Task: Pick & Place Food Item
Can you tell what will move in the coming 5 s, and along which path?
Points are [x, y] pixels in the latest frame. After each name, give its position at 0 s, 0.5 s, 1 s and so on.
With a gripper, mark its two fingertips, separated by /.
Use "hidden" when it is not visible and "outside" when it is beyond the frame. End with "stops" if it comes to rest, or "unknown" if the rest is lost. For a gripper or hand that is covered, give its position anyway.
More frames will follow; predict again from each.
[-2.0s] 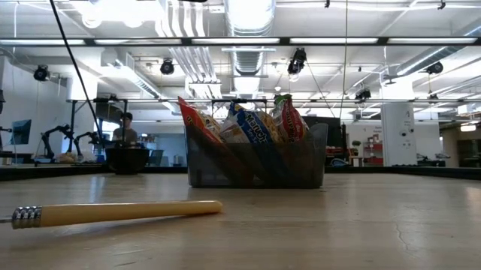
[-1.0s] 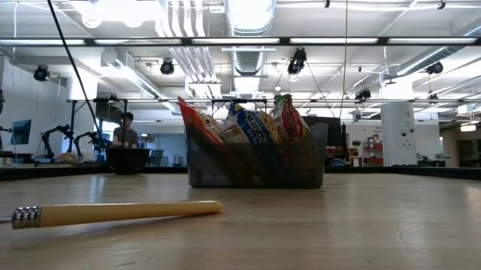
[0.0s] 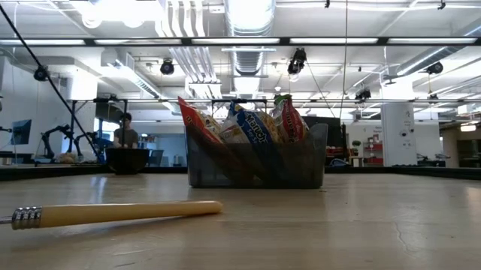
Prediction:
robot's left gripper: outside outside outside outside outside outside outside outside [33, 76]/outside [60, 157]/[20, 137] [57, 225]/[27, 235]

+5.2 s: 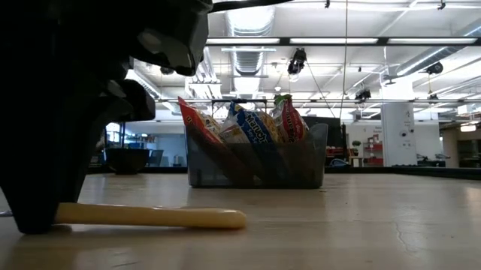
metal spoon with tan handle: [116, 215] [227, 131] [311, 79] [289, 156] [266, 232] [266, 232] [266, 233] [262, 233] [262, 236] [308, 218] [346, 90]
robot's left gripper: [50, 228]/[45, 229] [62, 57]/[57, 52] outside outside outside outside outside outside outside outside outside
robot's right gripper: outside outside outside outside outside outside outside outside outside outside [429, 153]/[428, 154]

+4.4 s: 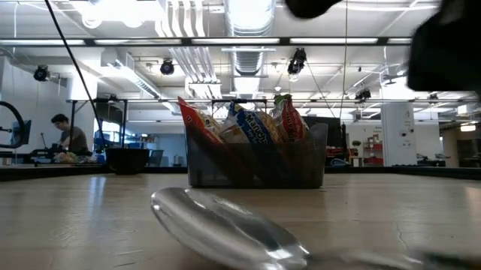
metal spoon with tan handle: [301, 244] [338, 116] [368, 13] hidden hidden hidden hidden hidden hidden hidden hidden
robot's right gripper: outside [439, 195]/[437, 194] [417, 2]/[418, 7] outside outside outside outside outside outside outside outside

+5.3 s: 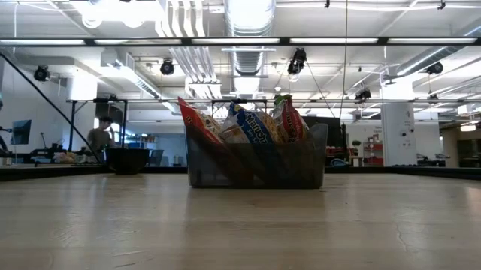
robot's left gripper: outside outside [143, 28]/[143, 28] [129, 53]/[129, 53] [110, 56]/[110, 56] [112, 67]/[112, 67] [113, 77]/[113, 77] stops
robot's right gripper: outside outside outside outside/[386, 21] [411, 3]/[391, 30] [409, 20]/[389, 44] [408, 24]/[389, 46] stops

